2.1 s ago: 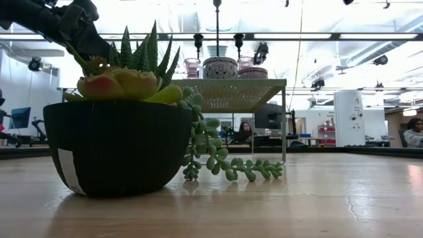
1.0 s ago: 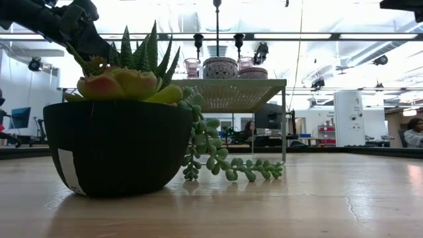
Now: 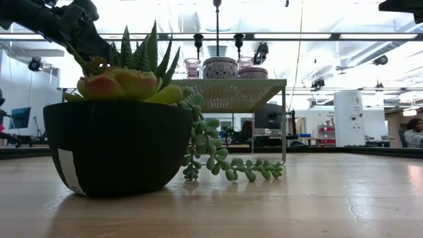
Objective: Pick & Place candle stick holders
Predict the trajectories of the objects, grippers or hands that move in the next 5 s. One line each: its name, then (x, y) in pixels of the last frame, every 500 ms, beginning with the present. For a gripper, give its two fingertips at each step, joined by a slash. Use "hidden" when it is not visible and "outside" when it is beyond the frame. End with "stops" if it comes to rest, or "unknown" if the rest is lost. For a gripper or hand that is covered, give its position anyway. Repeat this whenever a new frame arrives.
robot's left gripper: (121, 63)/(121, 56) (121, 63)/(121, 56) (121, 63)/(124, 53) (128, 45)/(128, 32) (126, 47)/(124, 34) (115, 92)/(108, 86) (115, 104)/(109, 105) (110, 124)/(116, 124) (105, 138)/(114, 137) (107, 149)/(117, 149) (107, 156)/(116, 156)

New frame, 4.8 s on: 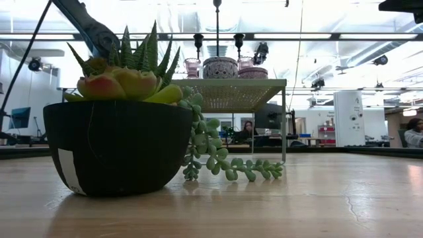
gray patterned candle holder: hidden hidden hidden hidden hidden (120, 41) (137, 41) (150, 40) (161, 37) (168, 36) (179, 51)
robot's left gripper: (105, 154)/(115, 154) (108, 156)/(116, 156) (105, 154)/(110, 155) (102, 124)/(107, 118) (114, 82)/(116, 66) (128, 61)/(125, 41) (146, 60)/(145, 43) (159, 57)/(153, 42) (171, 50)/(157, 39) (180, 44)/(160, 37) (189, 62)/(169, 57)

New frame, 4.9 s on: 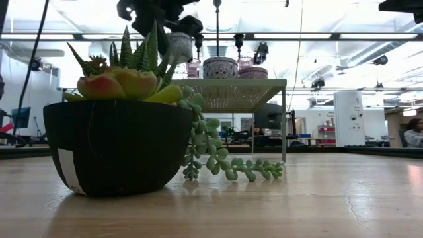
gray patterned candle holder: (177, 48) (184, 62) (187, 71) (188, 73) (188, 74) (188, 74) (188, 75) (188, 76) stops
robot's left gripper: (188, 58)/(168, 53) (194, 70)/(175, 69) (196, 78)/(177, 79) (197, 79)/(178, 80) (197, 82)/(177, 84) stops

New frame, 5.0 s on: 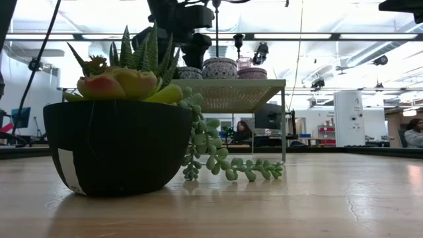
robot's left gripper: (199, 81)/(177, 85) (198, 77)/(176, 81) (198, 73)/(176, 77) (196, 66)/(173, 70) (189, 43)/(167, 44) (164, 1)/outside outside (122, 0)/(122, 0) (104, 8)/(104, 8) (95, 44)/(95, 44) (102, 62)/(102, 62)

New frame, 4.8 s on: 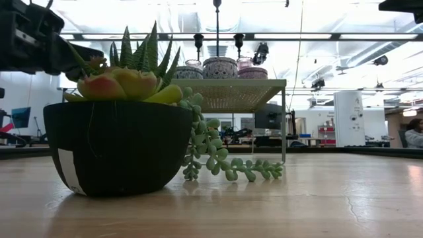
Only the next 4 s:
robot's right gripper: (379, 7)/(379, 7) (379, 7)/(379, 7) (379, 7)/(379, 7) outside (338, 8)/(338, 8) (340, 32)/(340, 32) (339, 50)/(339, 50) (338, 54)/(338, 54) (338, 54)/(338, 54)

